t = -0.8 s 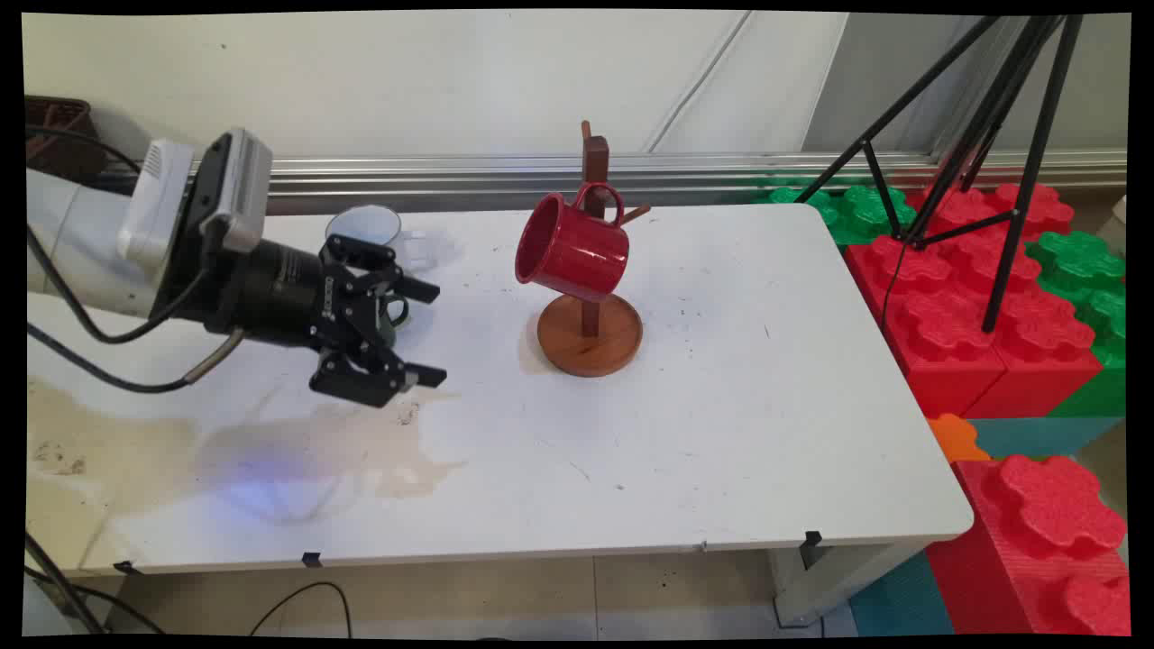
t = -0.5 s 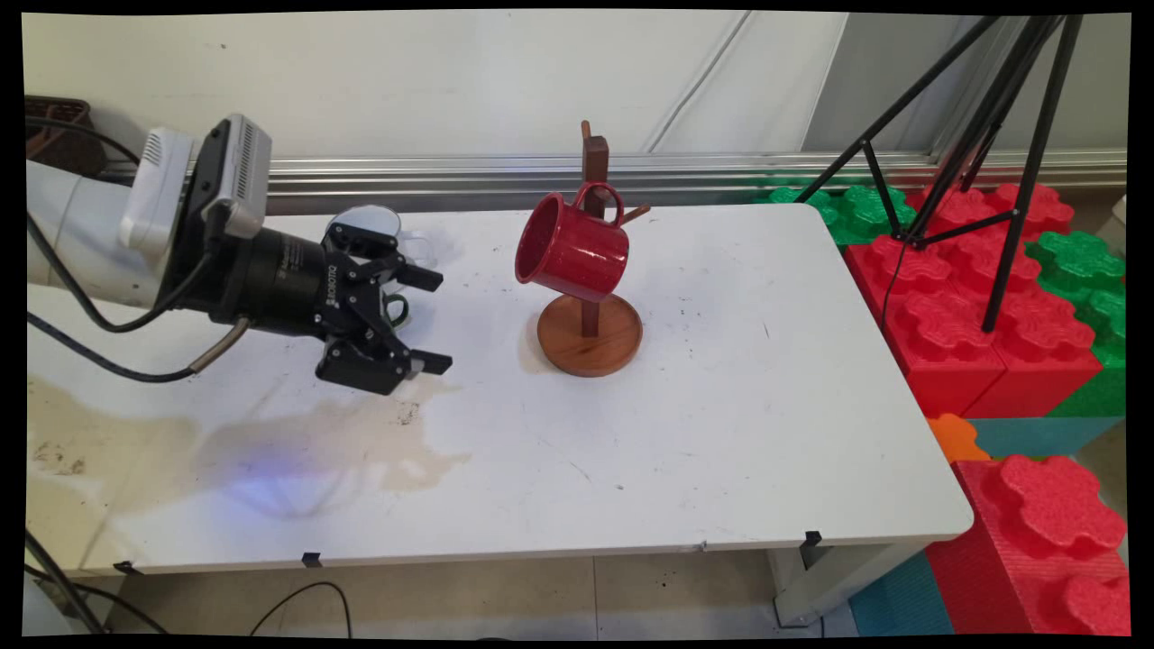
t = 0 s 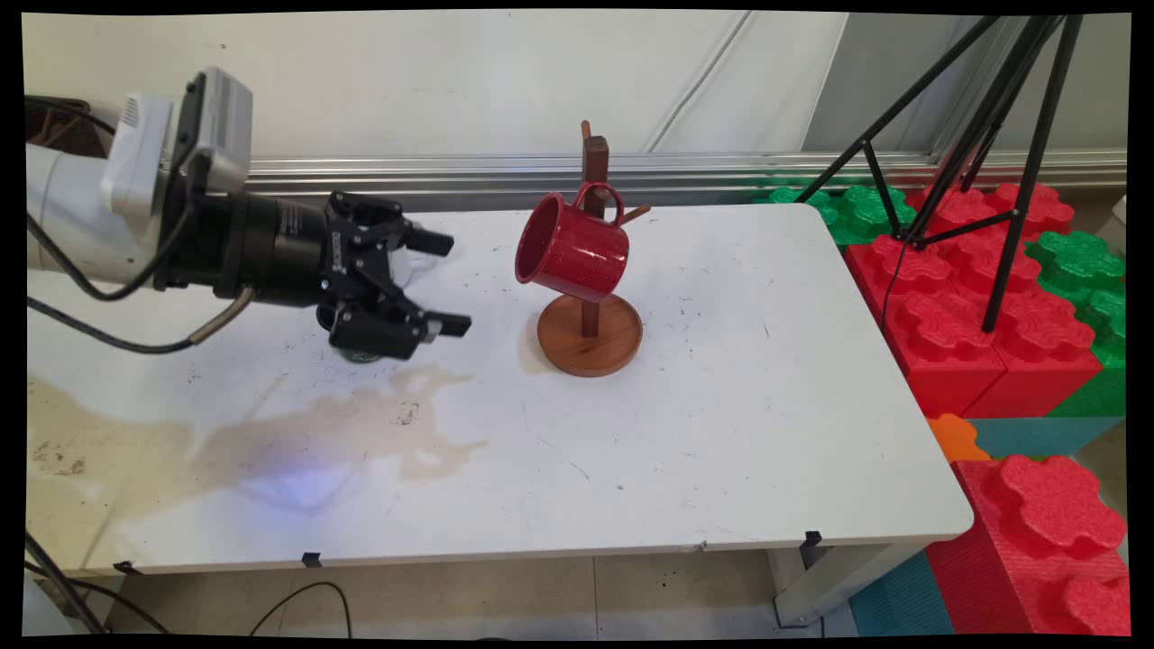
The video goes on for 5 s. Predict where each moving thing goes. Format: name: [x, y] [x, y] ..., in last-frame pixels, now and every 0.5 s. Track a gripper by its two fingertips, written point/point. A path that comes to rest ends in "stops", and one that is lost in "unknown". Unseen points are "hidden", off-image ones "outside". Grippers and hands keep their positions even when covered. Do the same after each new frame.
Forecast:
red mug: [573, 247] [573, 247] [573, 247] [573, 247] [574, 247] [576, 246] [578, 245] [578, 236] [577, 223] [593, 241] [568, 274]
black two-finger gripper: [453, 245]/[471, 326] [466, 225]/[498, 294] [504, 225]/[535, 288] [541, 229]/[572, 286] [566, 237]/[599, 289] [579, 246]/[601, 277] [592, 254]/[603, 266] [594, 251]/[603, 258] [592, 244]/[601, 251] [605, 265]/[614, 274] [578, 300]/[586, 311]

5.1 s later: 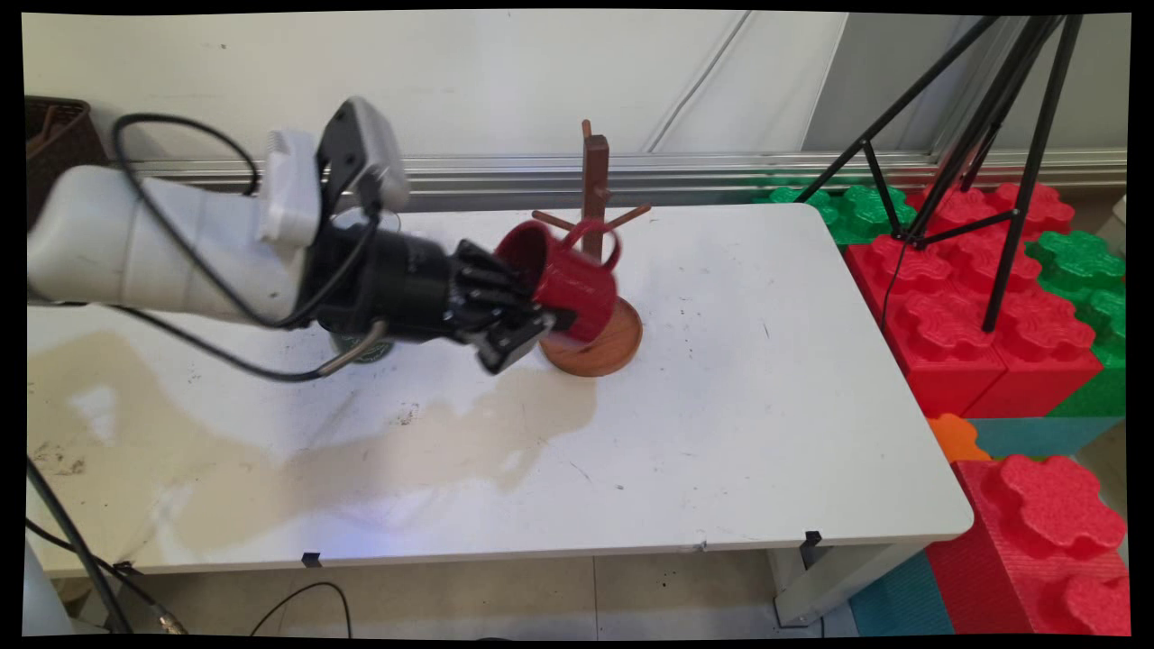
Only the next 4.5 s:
red mug: [559, 283] [492, 304] [463, 301] [427, 332] [410, 362] [407, 386] [406, 400] [405, 406] stops
black two-finger gripper: [568, 310]/[575, 321] [495, 335]/[501, 346] [462, 335]/[465, 346] [424, 364]/[426, 375] [404, 391]/[406, 402] [401, 416]/[403, 427] [402, 430]/[404, 440] [401, 429]/[402, 453] [399, 421]/[399, 468] [398, 416]/[397, 476]

